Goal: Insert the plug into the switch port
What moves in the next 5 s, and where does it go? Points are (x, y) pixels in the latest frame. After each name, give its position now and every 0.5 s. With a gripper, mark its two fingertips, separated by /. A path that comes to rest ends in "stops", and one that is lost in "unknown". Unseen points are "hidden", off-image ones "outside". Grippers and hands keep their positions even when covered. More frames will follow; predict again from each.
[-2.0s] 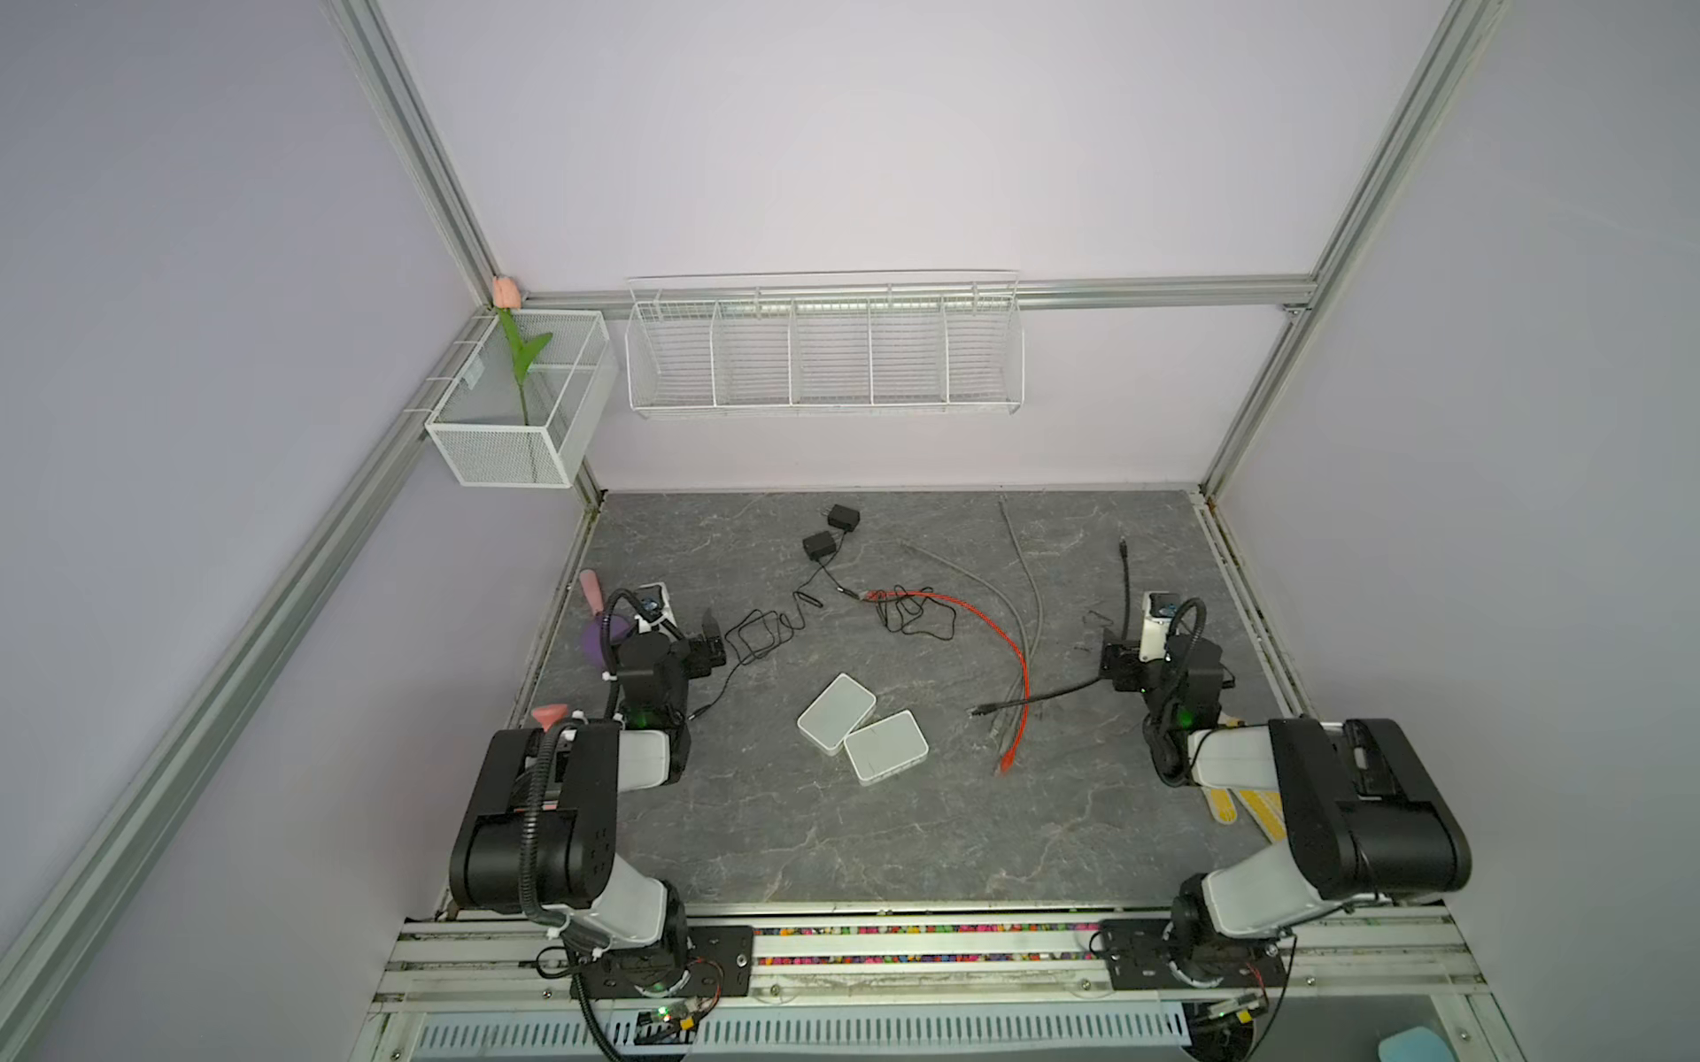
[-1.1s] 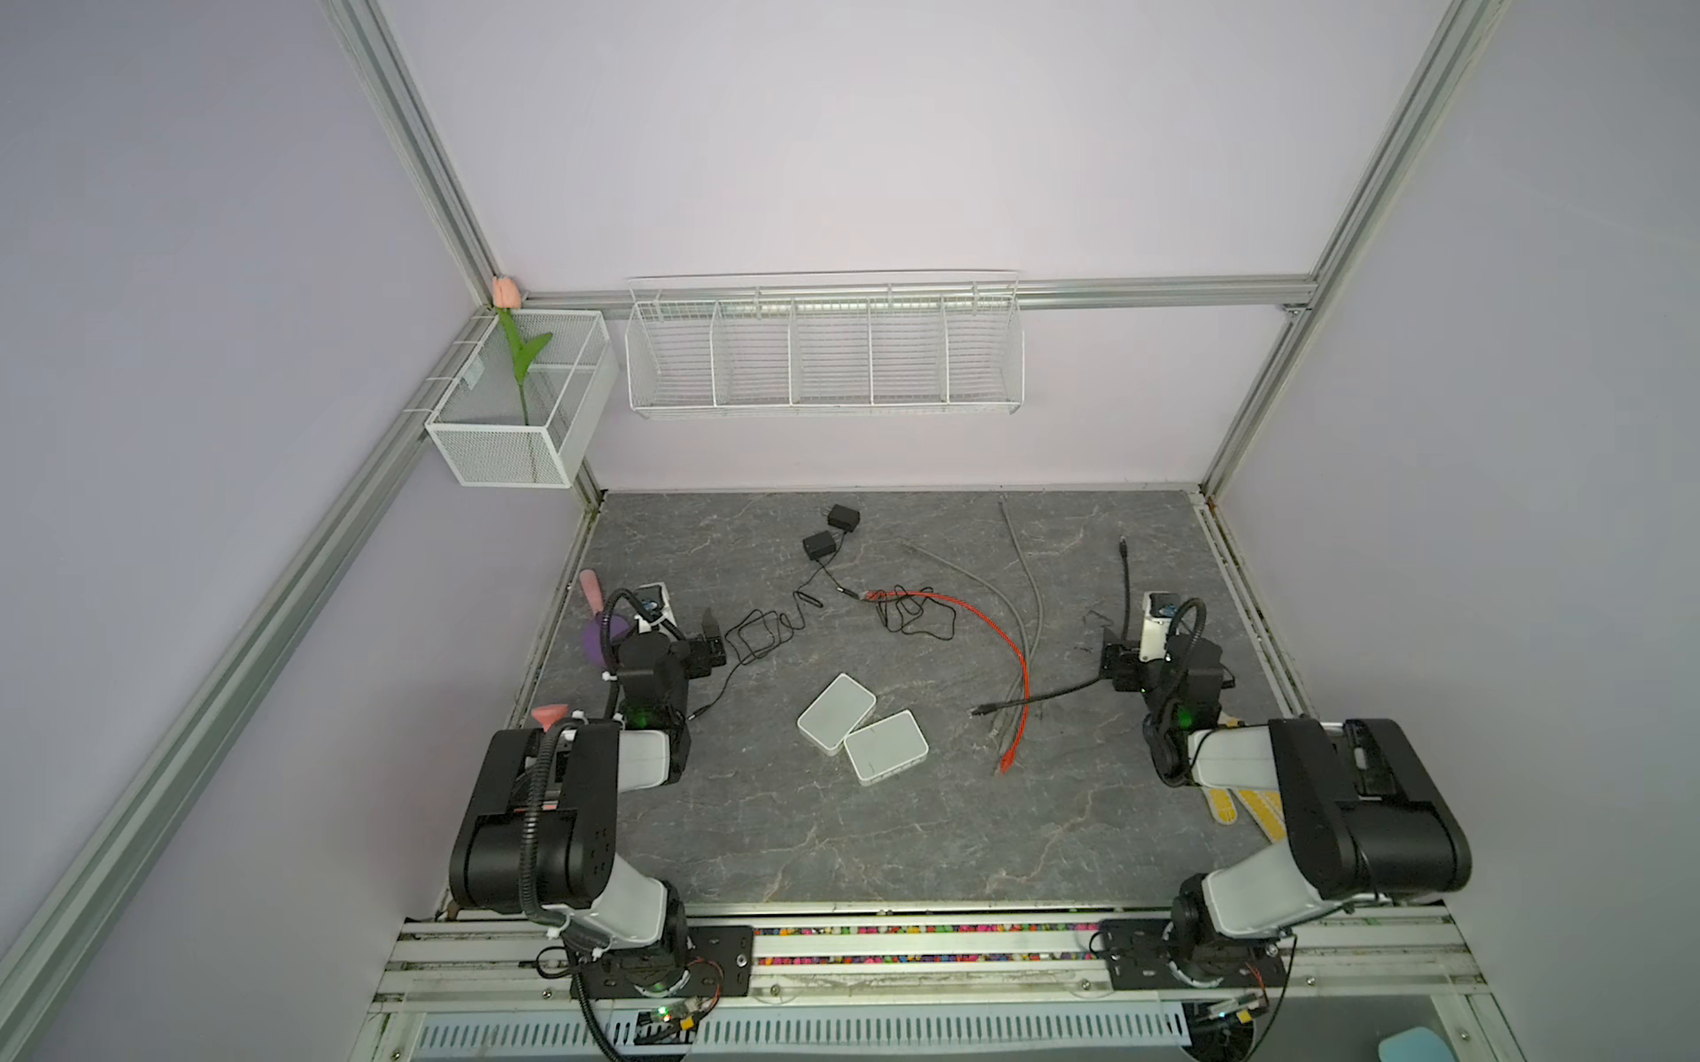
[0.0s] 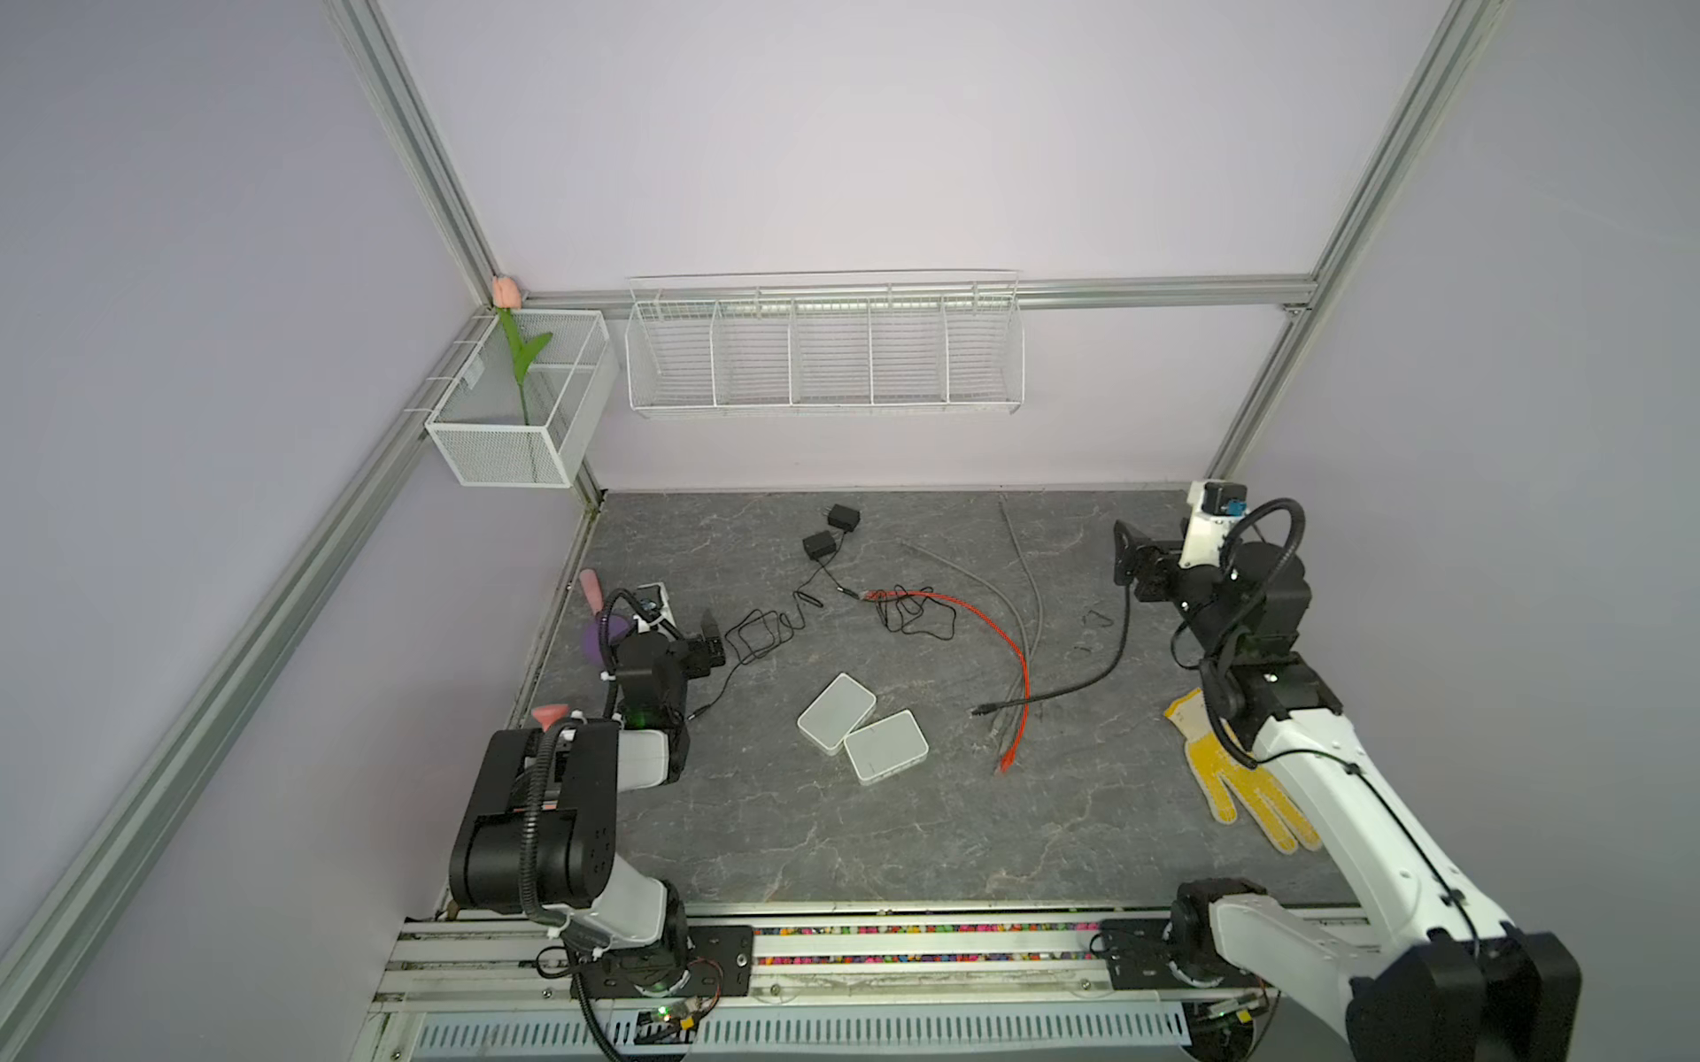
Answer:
thin black power cable with plug: (760, 635) (760, 635) (760, 635) (760, 635) (761, 634) (766, 632) (765, 613) (800, 616) stops
robot's left gripper: (641, 626)/(707, 615) (592, 568)/(659, 535) (681, 665)/(728, 639) (701, 688)/(738, 670) (715, 699)/(736, 690) (734, 694)/(736, 693) (781, 617)/(783, 615) (820, 602)/(822, 601) stops
robot's right gripper: (1120, 523)/(1184, 524) (1076, 575)/(1133, 591) (1009, 600)/(1066, 610) (997, 610)/(1046, 616) (1001, 613)/(1049, 619) (1007, 611)/(1053, 616) (973, 593)/(1014, 599) (860, 621)/(884, 623) (829, 617)/(849, 620) (817, 613)/(833, 616) (813, 619)/(826, 621)

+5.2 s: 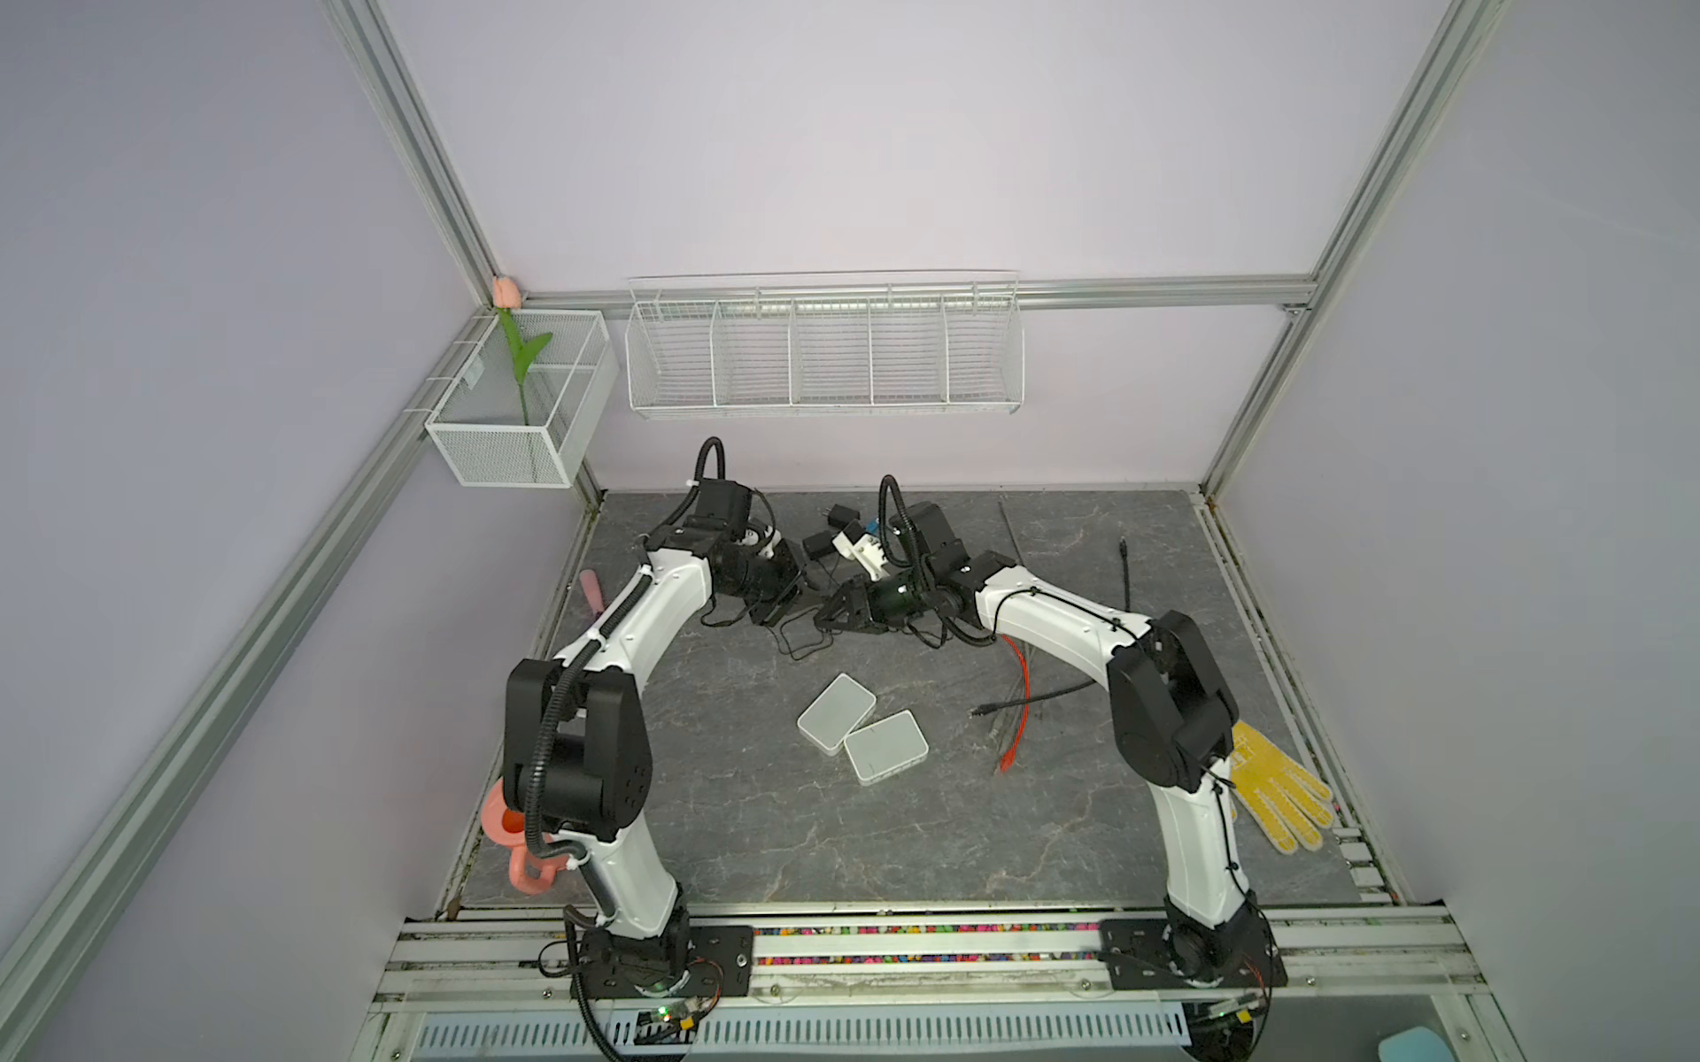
thin black power cable with plug: (802, 619) (802, 621) (830, 611) (853, 617) (856, 627) stops
robot's left gripper: (826, 596)/(827, 595) (813, 608)/(834, 586) (793, 659)/(837, 641) (797, 670)/(843, 666) (815, 689)/(859, 691) (825, 704)/(870, 711) (821, 708)/(871, 717) (818, 723)/(868, 735) (820, 724)/(865, 736) (822, 675)/(868, 688) (832, 703)/(868, 734)
robot's right gripper: (815, 621)/(824, 623) (821, 624)/(824, 625) (880, 594)/(883, 596) (905, 595)/(908, 596) (912, 656)/(916, 655) (912, 668)/(916, 667) (914, 674)/(918, 673) (920, 674)/(924, 672) (926, 669)/(930, 668) (925, 667)/(929, 665) (904, 629)/(906, 626)

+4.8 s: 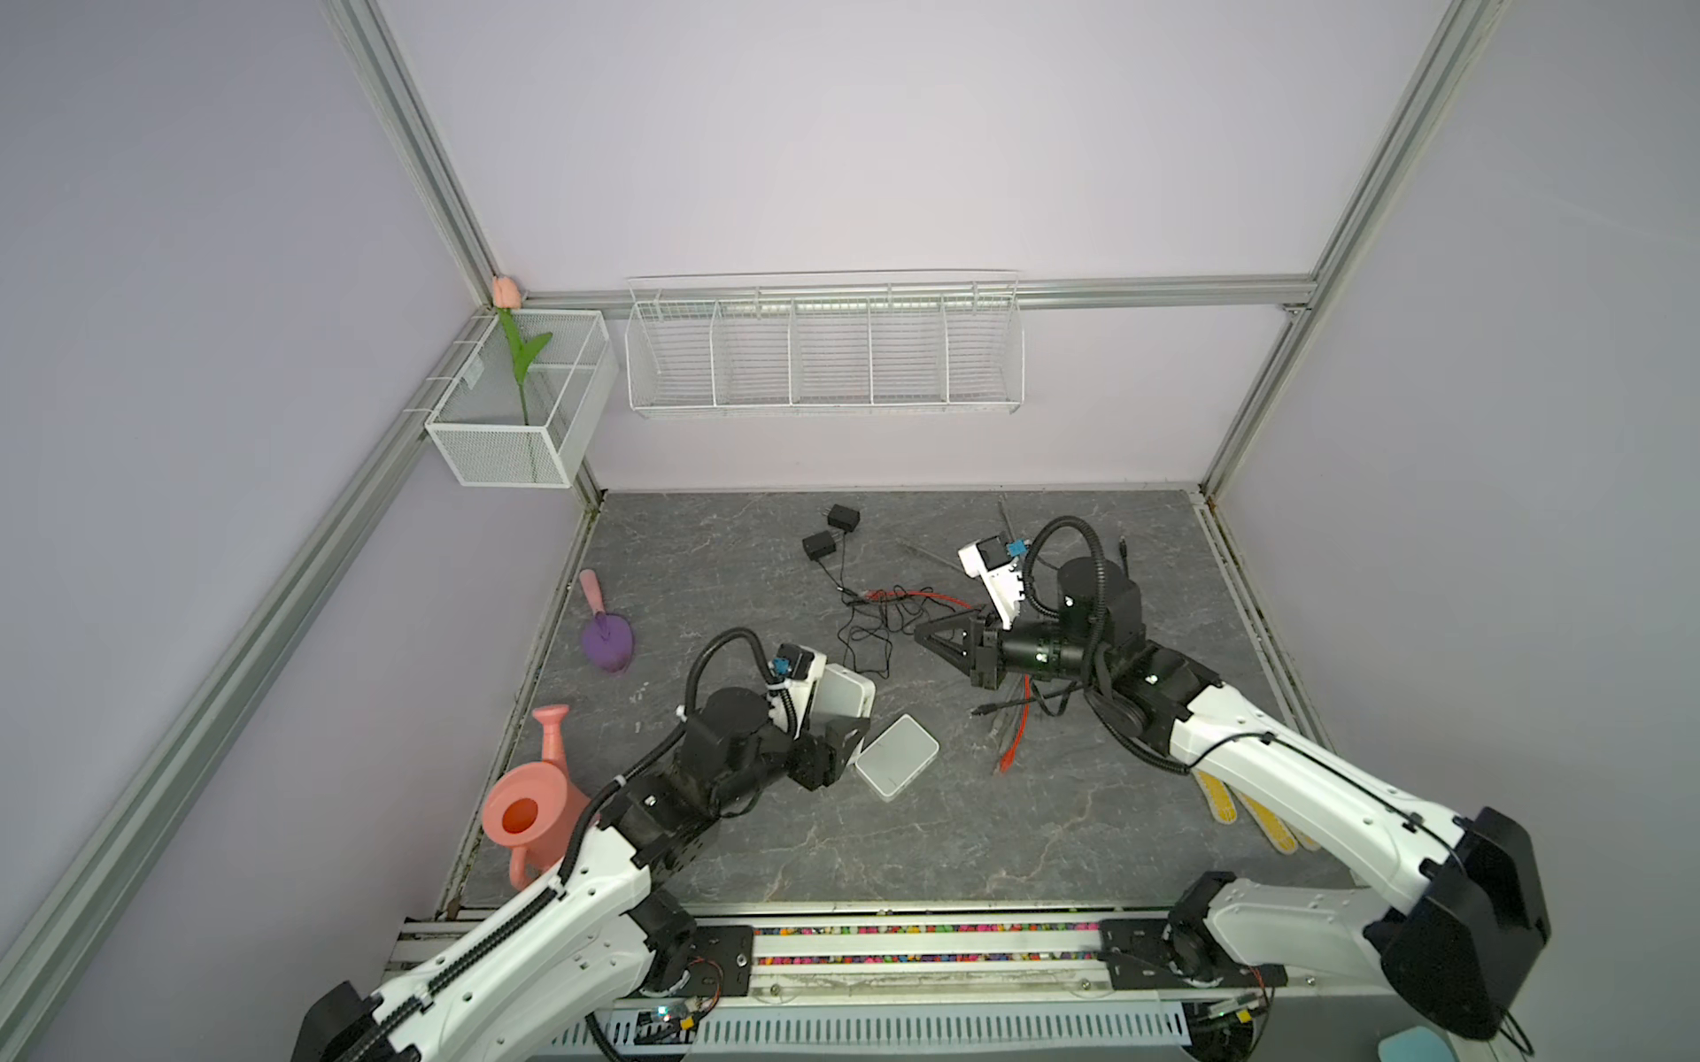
white network switch: (839, 706) (858, 722) (861, 735) (861, 736) (860, 738) (858, 735) (858, 735) (854, 738) (850, 732) (846, 724) (815, 706)
thin black power cable with plug: (866, 629) (850, 640) (831, 653) (834, 654) (832, 658) (834, 656) (832, 658) (831, 658) (834, 658) (836, 658) (845, 645)
robot's left gripper: (823, 700)/(864, 722) (849, 702)/(879, 749) (854, 711)/(882, 762) (854, 712)/(882, 762) (852, 713)/(881, 762) (849, 712)/(879, 760) (849, 712)/(879, 759) (842, 713)/(873, 758) (841, 712)/(873, 757) (835, 700)/(868, 744) (798, 692)/(840, 717)
robot's right gripper: (914, 634)/(917, 631) (880, 665)/(881, 661) (851, 689)/(852, 684) (856, 693)/(856, 687) (852, 703)/(853, 697) (856, 698)/(858, 692) (849, 699)/(850, 693) (848, 701)/(850, 695) (846, 702)/(849, 694) (854, 718)/(862, 685) (891, 660)/(908, 642)

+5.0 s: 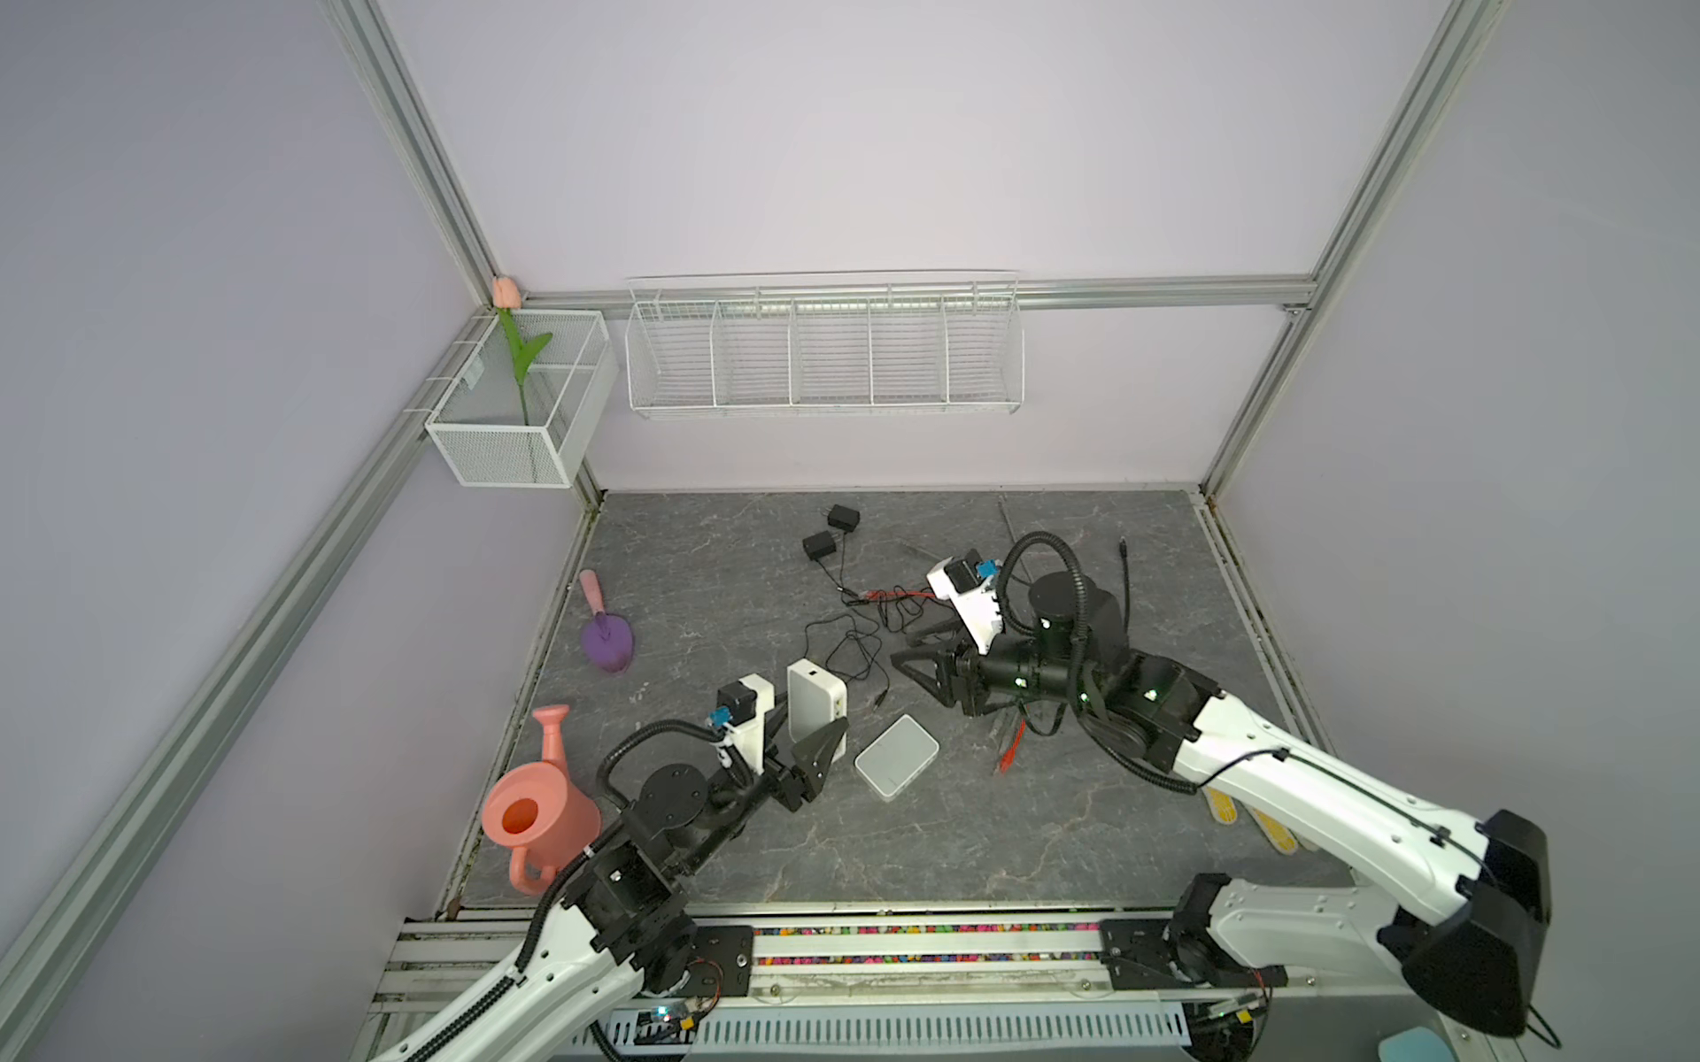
white network switch: (815, 706) (770, 706) (754, 712) (752, 712) (746, 714) (792, 720) (850, 749) (855, 751) stops
robot's left gripper: (798, 692)/(839, 717) (750, 707)/(796, 704) (735, 714)/(781, 707) (730, 714)/(777, 707) (726, 718)/(772, 710) (775, 710)/(816, 717) (840, 733)/(870, 767) (848, 731)/(876, 775) stops
robot's right gripper: (891, 660)/(908, 642) (898, 694)/(918, 688) (865, 696)/(890, 693) (868, 697)/(887, 695) (870, 703)/(874, 703) (875, 660)/(877, 660) (871, 622)/(873, 622) (861, 672)/(862, 670) (853, 699)/(854, 697) stops

